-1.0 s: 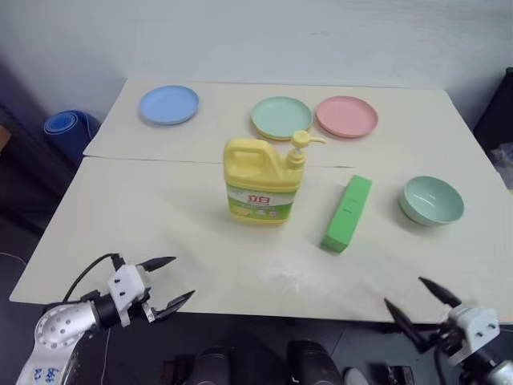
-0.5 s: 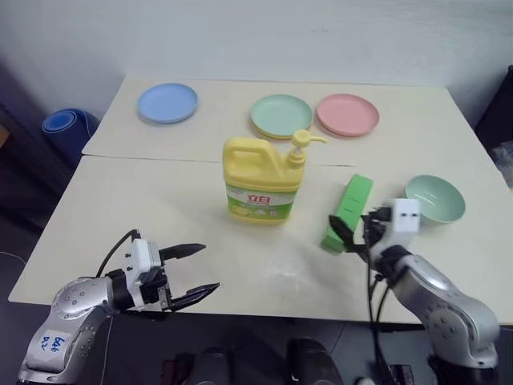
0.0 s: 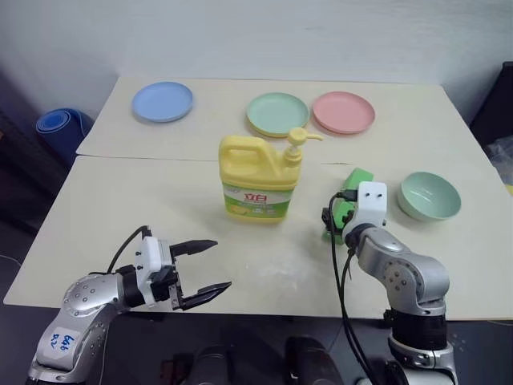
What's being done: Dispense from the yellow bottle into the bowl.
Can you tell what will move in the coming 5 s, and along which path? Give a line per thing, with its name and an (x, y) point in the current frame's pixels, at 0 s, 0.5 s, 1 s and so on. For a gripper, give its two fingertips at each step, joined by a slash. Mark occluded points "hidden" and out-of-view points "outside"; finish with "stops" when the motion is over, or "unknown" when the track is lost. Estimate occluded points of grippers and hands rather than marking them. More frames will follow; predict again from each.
green box: (349, 207) (349, 205) (347, 204) (399, 213) (467, 228) (492, 233) stops
mint green bowl: (430, 198) (430, 198) (430, 198) (430, 198) (430, 198) (430, 198) (430, 198) (430, 198) (428, 194) (373, 166) (339, 151)
left gripper: (218, 242)/(232, 282) (219, 241)/(233, 281) (220, 239)/(234, 279) (225, 235)/(238, 275) (231, 232)/(243, 272) (233, 228)/(246, 267) (238, 210)/(254, 248) (238, 210)/(255, 247) (237, 211)/(254, 247) (279, 147)/(286, 163) (314, 113)/(315, 117)
right gripper: (333, 215)/(359, 217) (331, 217)/(357, 219) (328, 221)/(353, 224) (386, 227)/(411, 230) (456, 237)/(482, 241) (460, 209)/(505, 206) (400, 216)/(434, 198) (396, 205)/(423, 187) (404, 201)/(414, 192) (356, 190)/(367, 178) (326, 185)/(338, 172)

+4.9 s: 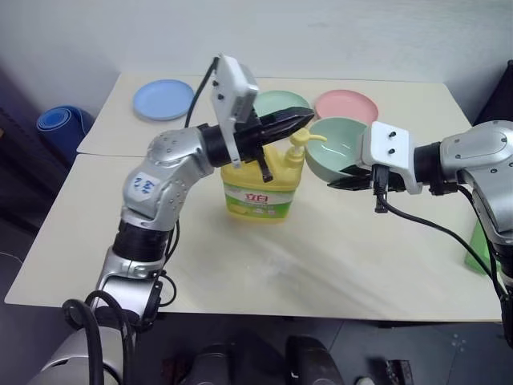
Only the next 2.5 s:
mint green bowl: (339, 150) (339, 156) (340, 161) (345, 171) (355, 194) (364, 212)
left gripper: (313, 111)/(314, 115) (317, 121)/(318, 124) (320, 131)/(321, 134) (298, 148)/(301, 154) (247, 188)/(252, 203) (192, 232)/(203, 257)
right gripper: (326, 184)/(338, 171) (327, 189)/(339, 176) (328, 194)/(340, 180) (333, 203)/(346, 186) (345, 222)/(361, 197) (358, 257)/(375, 225)

